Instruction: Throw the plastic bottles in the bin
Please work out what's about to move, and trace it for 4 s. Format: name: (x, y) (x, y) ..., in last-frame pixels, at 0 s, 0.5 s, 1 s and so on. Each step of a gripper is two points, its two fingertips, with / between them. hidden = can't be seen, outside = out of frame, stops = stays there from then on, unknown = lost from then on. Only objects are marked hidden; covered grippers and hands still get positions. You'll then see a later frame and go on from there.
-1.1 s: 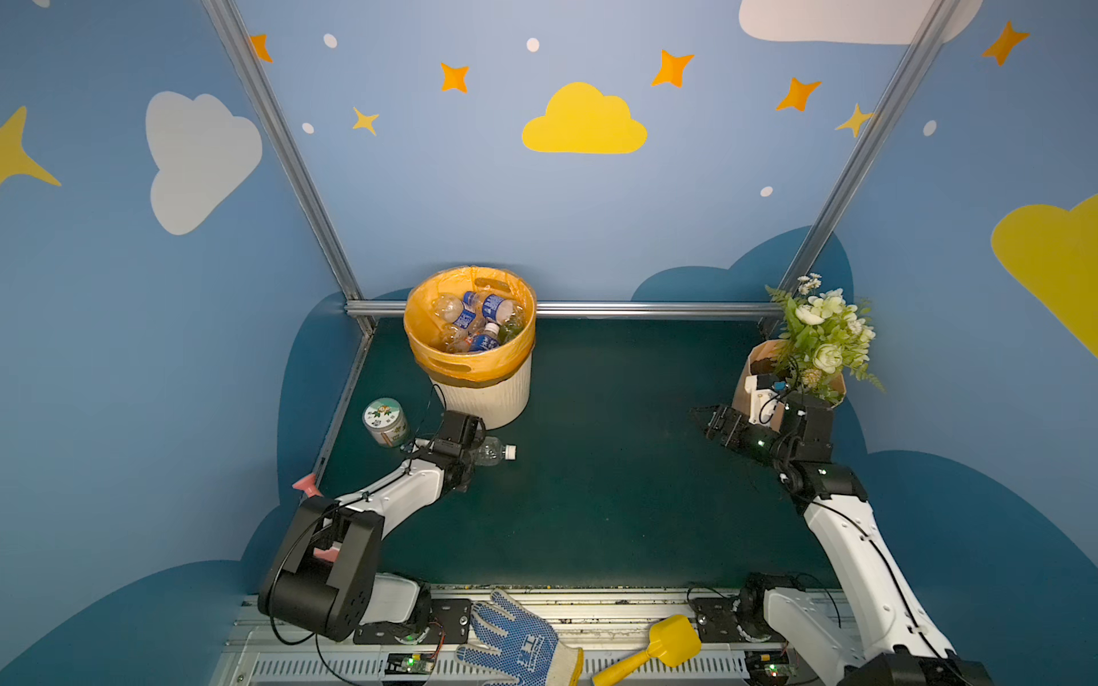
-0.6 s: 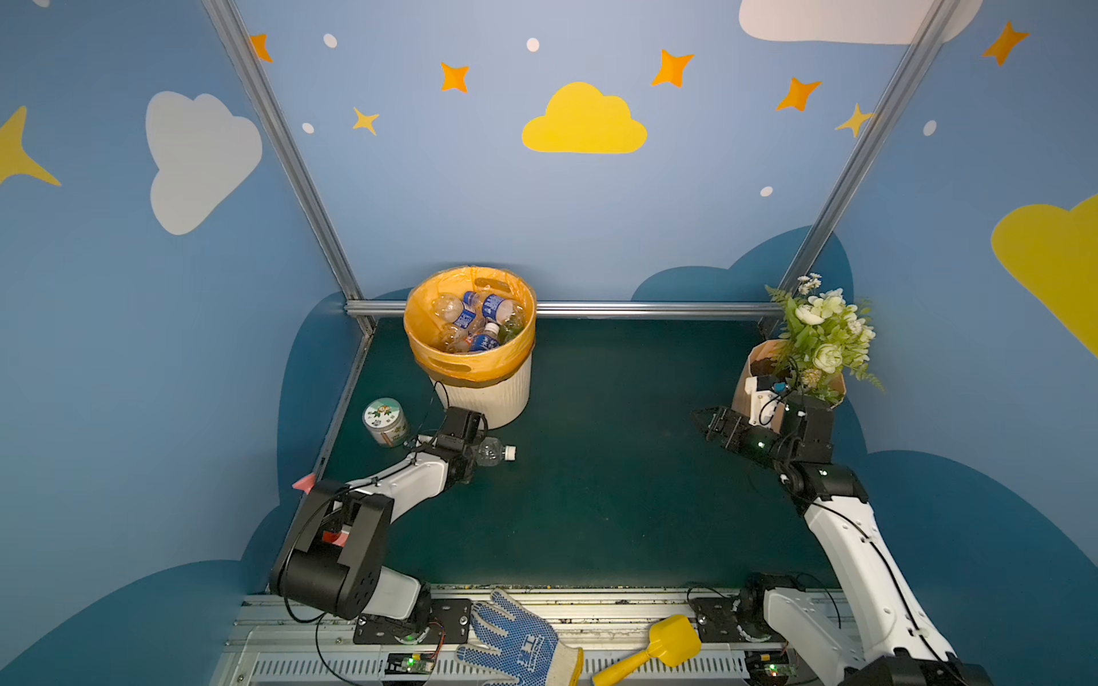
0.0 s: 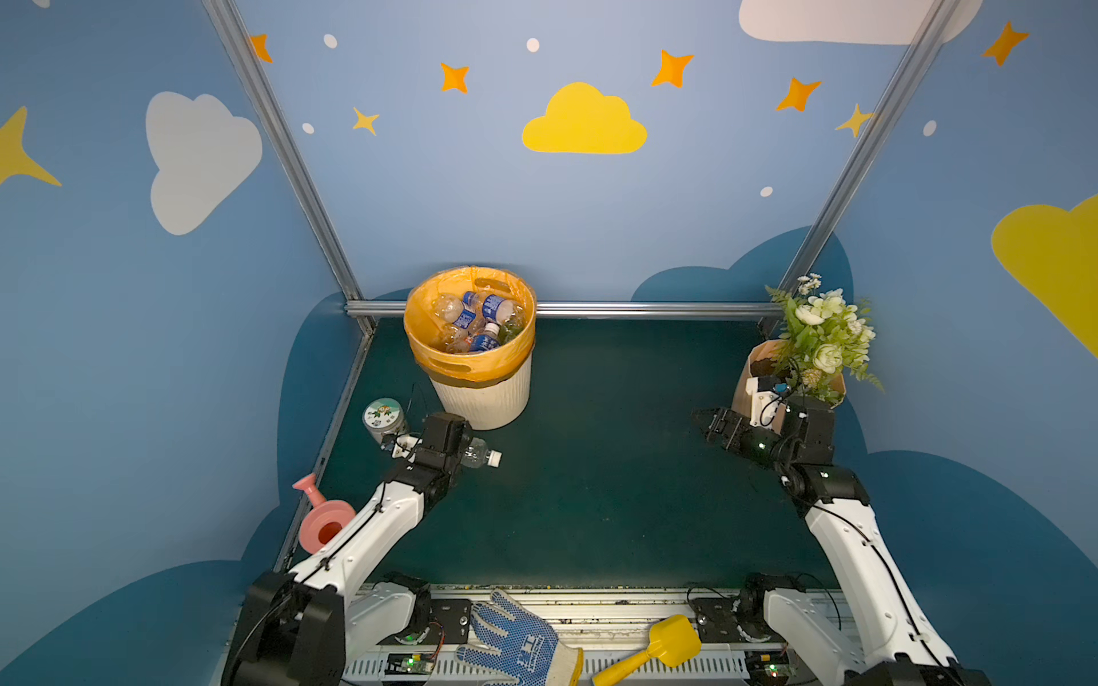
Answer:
clear plastic bottle with white cap: (461, 451) (449, 422) (465, 369) (477, 330) (470, 345) stops
left gripper: (460, 437)/(453, 463) (450, 405)/(446, 434) (474, 344)/(477, 377) (483, 293)/(484, 334) (437, 308)/(401, 369) (413, 413)/(340, 464) (428, 439)/(359, 478) (431, 430)/(367, 467) (431, 424)/(371, 460)

